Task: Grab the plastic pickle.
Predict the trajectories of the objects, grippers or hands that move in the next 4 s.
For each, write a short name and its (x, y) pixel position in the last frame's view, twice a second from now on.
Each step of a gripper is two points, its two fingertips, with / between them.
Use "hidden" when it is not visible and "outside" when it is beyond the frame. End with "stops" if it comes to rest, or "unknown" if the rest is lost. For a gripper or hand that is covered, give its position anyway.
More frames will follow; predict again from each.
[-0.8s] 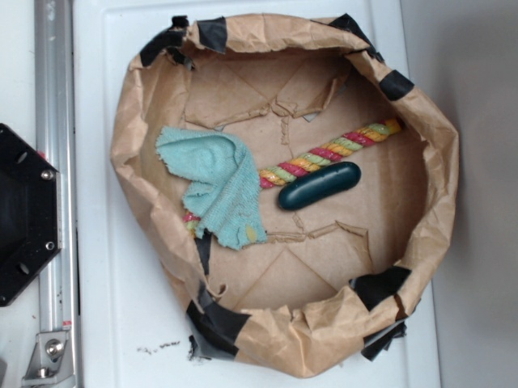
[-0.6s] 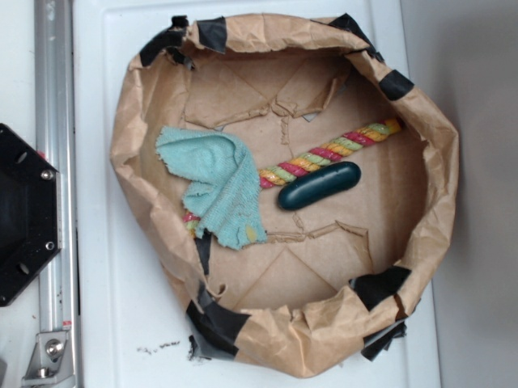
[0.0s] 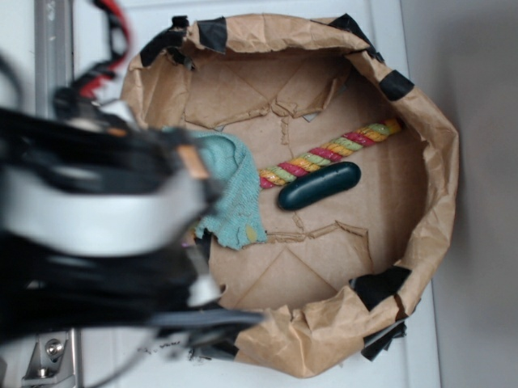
dark green plastic pickle: (319, 185) (319, 185) hidden hidden hidden hidden (326, 198) (326, 194) (327, 189)
black robot gripper: (121, 150)/(158, 271) (262, 166)/(299, 263) (268, 168)/(304, 263) (289, 162)/(313, 247) (306, 155)/(317, 236) (316, 146)/(317, 226) (320, 129)/(318, 213) (335, 113)/(333, 212) (350, 97)/(348, 210)

